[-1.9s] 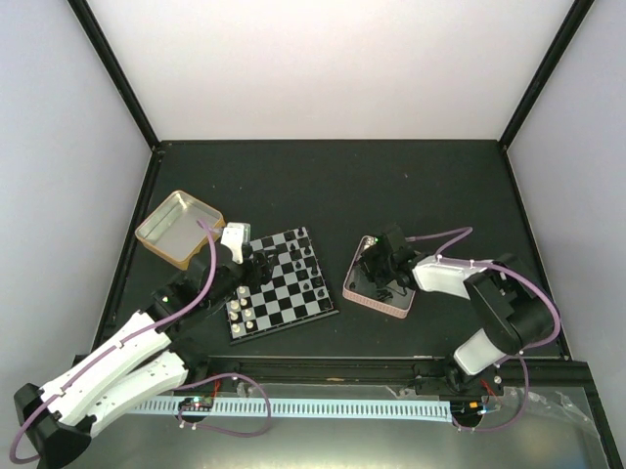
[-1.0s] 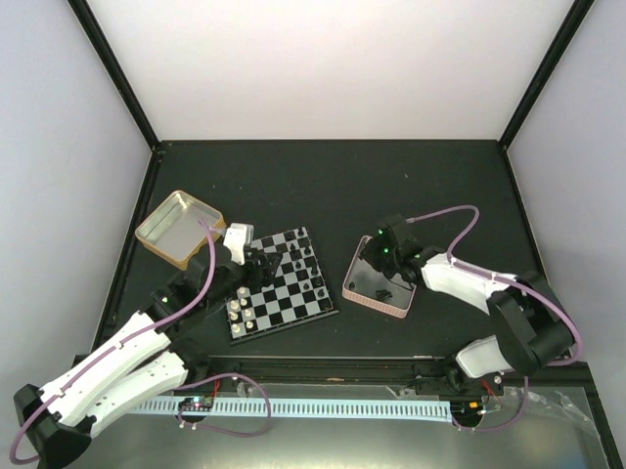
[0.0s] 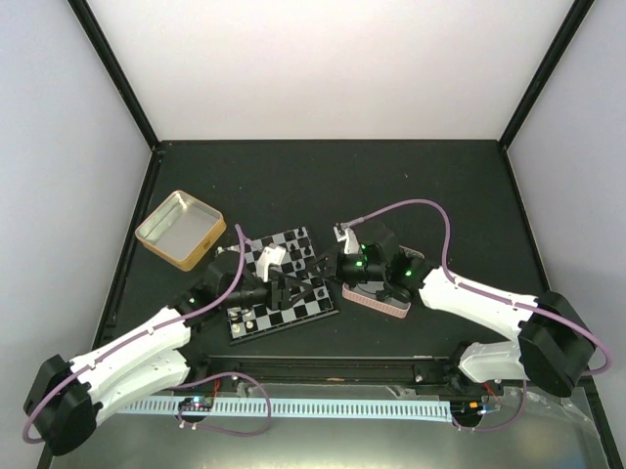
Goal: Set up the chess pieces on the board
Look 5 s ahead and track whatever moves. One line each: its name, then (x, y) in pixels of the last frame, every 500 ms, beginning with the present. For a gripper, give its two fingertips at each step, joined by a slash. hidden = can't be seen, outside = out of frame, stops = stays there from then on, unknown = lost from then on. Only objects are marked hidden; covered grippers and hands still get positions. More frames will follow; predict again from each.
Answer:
black chess piece: (311, 265) (310, 272) (313, 276) (315, 279) (326, 268) (333, 261) hidden hidden hidden hidden hidden
left gripper: (310, 281)/(310, 291) (313, 274)/(312, 282) (317, 277)/(316, 285) (321, 280)/(318, 289) (308, 274)/(304, 284) (286, 263)/(283, 274) (253, 248)/(253, 260) (251, 243)/(250, 256) stops
right gripper: (311, 263)/(312, 271) (311, 268)/(312, 275) (313, 271)/(315, 278) (314, 275)/(317, 281) (328, 265)/(330, 272) (324, 273)/(328, 280) (298, 307)/(306, 311) (294, 307)/(302, 310) stops

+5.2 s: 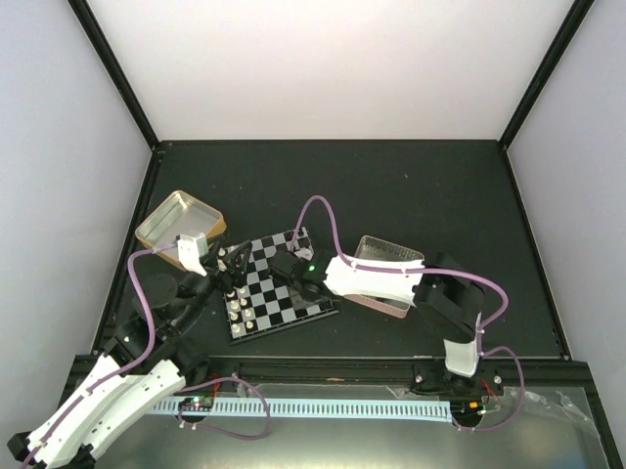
black chess piece: hidden hidden hidden (372, 292) (365, 293) (365, 295) (365, 295) (365, 294) hidden (331, 274) hidden
small black chess pawn: hidden hidden hidden (345, 264) (352, 256) (358, 255) (358, 255) (358, 255) hidden hidden hidden
left gripper: (250, 241)/(248, 255) (252, 241)/(250, 255) (253, 240)/(251, 254) (254, 239)/(252, 254) (257, 241)/(254, 256) (261, 242)/(257, 257) (264, 242)/(260, 256) (269, 242)/(265, 257) (287, 250)/(281, 264) (297, 254)/(290, 267) (281, 267)/(275, 281)
right gripper: (293, 305)/(303, 308) (322, 284)/(332, 287) (353, 264)/(363, 266) (382, 250)/(392, 251) (380, 258)/(391, 259) (373, 271)/(383, 273) (362, 289)/(371, 292) (362, 290)/(369, 293) (361, 280)/(368, 283) (338, 271)/(342, 278) (309, 289)/(315, 295)

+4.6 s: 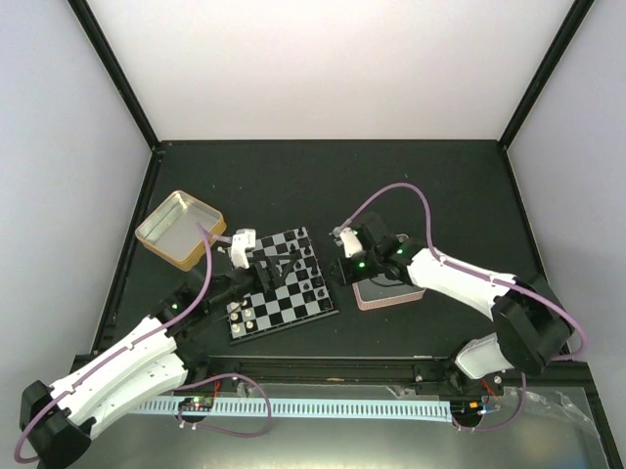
black chess piece: (331, 274) hidden hidden (286, 314) (286, 314) (288, 310) (291, 303) (289, 296) (289, 293) (291, 290) hidden
left gripper: (298, 255)/(291, 268) (275, 271)/(269, 286) (264, 285)/(259, 301) (279, 302)/(275, 315) (284, 310)/(280, 320) (286, 307)/(283, 316) (290, 300)/(287, 308) (289, 294)/(287, 300) (289, 292)/(286, 298) (285, 286)/(282, 297) (273, 274)/(267, 290)
right gripper: (331, 270)/(334, 278) (302, 296)/(308, 301) (289, 309)/(297, 313) (306, 299)/(315, 304) (312, 296)/(321, 301) (307, 296)/(315, 303) (298, 295)/(306, 306) (289, 292)/(295, 301) (289, 290)/(294, 298) (295, 280)/(300, 285) (311, 250)/(317, 252)

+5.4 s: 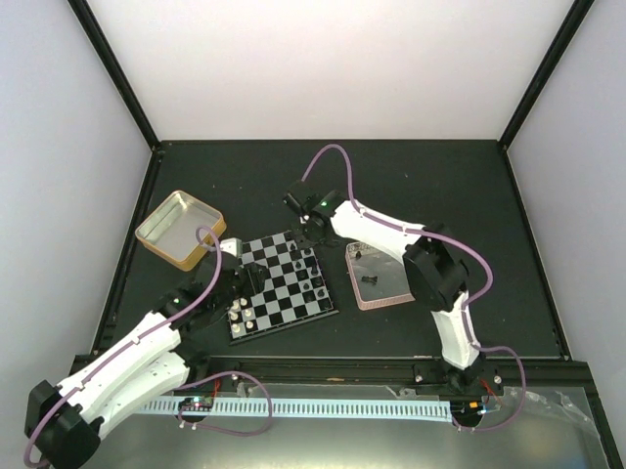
right gripper: (297, 245)/(304, 247) (293, 244)/(300, 246) (291, 243)/(298, 245) (297, 243)/(306, 244) (328, 250)/(337, 252) (345, 251)/(355, 253) stops

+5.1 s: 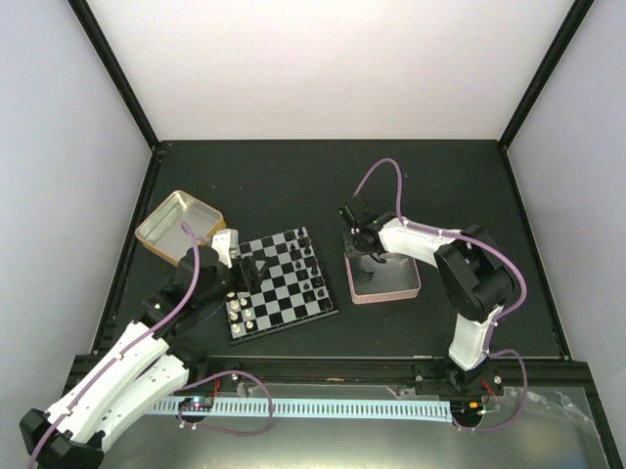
left gripper: (268, 260)/(262, 277) (266, 261)/(260, 277) (263, 263)/(257, 280) (260, 265)/(254, 282) (259, 265)/(253, 282) (259, 265)/(253, 282) (261, 266)/(255, 282) (277, 262)/(271, 276) (291, 253)/(285, 267) (295, 248)/(289, 262) (295, 247)/(290, 261)
right gripper: (346, 255)/(353, 256) (344, 251)/(351, 252) (327, 280)/(335, 280) (309, 311)/(317, 310) (305, 319)/(313, 318) (303, 320)/(312, 319) (307, 311)/(316, 310) (354, 278)/(364, 280) (360, 277)/(372, 277) (359, 280)/(370, 279) (360, 283)/(369, 282)

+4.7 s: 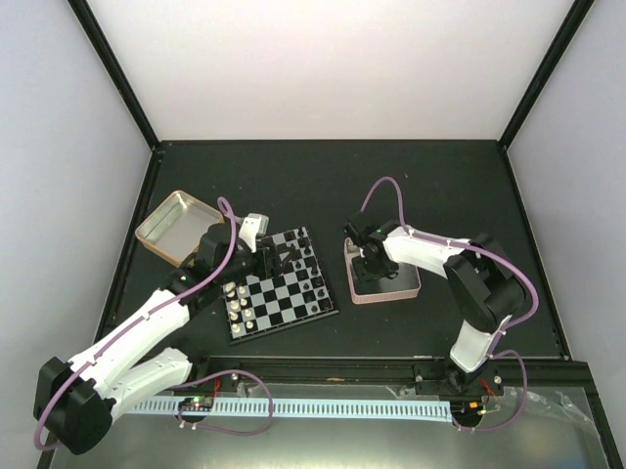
black chess piece: (366, 275) (366, 275) hidden (314, 250) (312, 249) (300, 241) (302, 242) hidden hidden hidden (311, 261)
left gripper: (295, 247)/(290, 261) (296, 247)/(290, 261) (304, 244)/(299, 257) (312, 242)/(309, 252) (312, 243)/(310, 250) (301, 237)/(298, 245) (305, 242)/(302, 251) (310, 253)/(306, 262) (311, 256)/(306, 266) stops
right gripper: (359, 280)/(370, 279) (360, 281)/(369, 280) (340, 262)/(345, 264) (315, 248)/(317, 255) (311, 246)/(314, 256) (319, 253)/(323, 264) (335, 252)/(341, 266) (342, 249)/(348, 264) stops

